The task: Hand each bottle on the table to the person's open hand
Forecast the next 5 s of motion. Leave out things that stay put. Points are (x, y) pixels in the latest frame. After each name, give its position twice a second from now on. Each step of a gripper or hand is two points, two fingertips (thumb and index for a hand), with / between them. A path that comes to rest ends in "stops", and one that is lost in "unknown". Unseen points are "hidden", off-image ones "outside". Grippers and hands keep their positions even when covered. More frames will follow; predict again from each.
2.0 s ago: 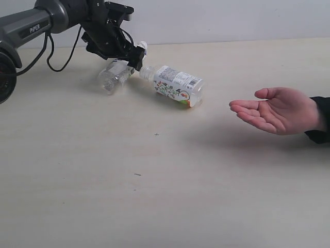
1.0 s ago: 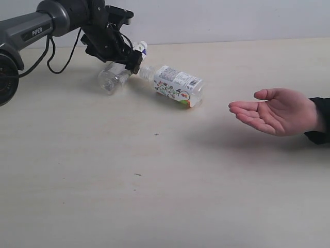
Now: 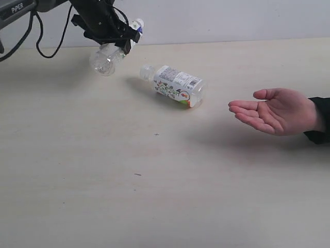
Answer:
slim clear bottle with blue and white label: (117, 49) (113, 42) (131, 43) (164, 52) (256, 68) (280, 89) (282, 101) (282, 109) hidden hidden hidden
person's hand: (254, 95)/(228, 104) (253, 95)/(228, 105) (254, 94)/(229, 104) (255, 94)/(229, 104) (257, 96)/(232, 107) (260, 99)/(235, 110) (266, 103)/(239, 114) (269, 105)/(241, 116) outside outside outside
robot's left gripper: (116, 42)/(137, 49) (112, 34)/(135, 42) (132, 26)/(161, 36) (143, 49)/(178, 59) (259, 83)/(306, 75) (278, 109)/(317, 92) (276, 126)/(310, 111) (274, 127)/(318, 110) (280, 78)/outside (153, 65)/(165, 73) (123, 79)/(123, 79)

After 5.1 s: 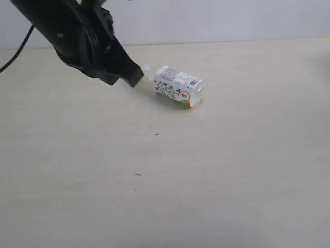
person's hand: outside outside (273, 94)/(253, 116) (266, 98)/(239, 110) (268, 100)/(240, 112) (268, 102)/(240, 114) (268, 103)/(240, 116) (268, 103)/(240, 117) (268, 104)/(241, 118) stops
robot's left gripper: (122, 78)/(122, 78) (78, 53)/(78, 53) (66, 28)/(66, 28) (67, 28)/(67, 28) outside (95, 20)/(95, 20) (144, 63)/(144, 63) (184, 39)/(166, 69) (192, 41)/(174, 79) (188, 49)/(171, 85) (181, 52)/(164, 86)

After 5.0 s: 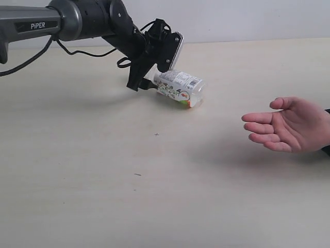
clear bottle with floral label: (174, 85) (174, 85) (174, 85) (174, 85) (174, 85) (174, 85) (174, 86) (173, 86) (173, 86) (174, 75) (177, 59)
robot's left gripper: (181, 52)/(164, 86) (181, 59)/(163, 92) (181, 58)/(164, 90) (181, 60)/(163, 93) (181, 61)/(164, 93) (180, 62)/(163, 94) (177, 64)/(160, 96) (175, 69)/(162, 94) (175, 70)/(162, 94) (175, 60)/(163, 86) (166, 45)/(158, 74)

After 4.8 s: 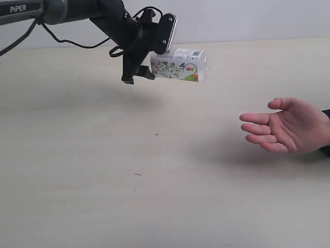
clear bottle with floral label: (174, 65) (181, 50) (237, 67) (293, 83) (301, 116) (301, 121) (305, 143) (303, 126) (291, 118) (283, 117) (286, 115)
person's hand: (268, 105)/(240, 117) (267, 105)/(239, 118) (268, 106)/(239, 118) (268, 106)/(240, 118) (269, 106)/(241, 116) (270, 110)/(244, 122) (271, 110)/(246, 121) (272, 105)/(247, 117) (271, 102)/(246, 115) (272, 101)/(246, 114) (282, 100)/(249, 115)
robot's left gripper: (171, 50)/(161, 78) (169, 46)/(170, 77) (198, 75)/(226, 102) (277, 124)/outside (297, 153)/outside (294, 157)/outside (292, 154)/outside (290, 140)/outside (274, 106)/(322, 94) (271, 112)/(316, 101) (267, 112)/(320, 102)

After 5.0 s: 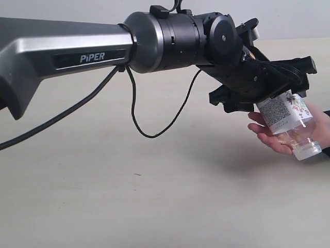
clear bottle with floral label: (286, 115) (301, 114) hidden hidden hidden hidden hidden hidden hidden hidden hidden
person's hand: (282, 100)/(249, 115) (306, 99)/(272, 117) outside outside outside outside outside outside outside outside outside
robot's left gripper: (267, 112)/(320, 102) (267, 105)/(323, 95) (298, 89)/(300, 89) (106, 124)/(107, 125) (71, 179)/(71, 180) outside outside outside outside outside outside

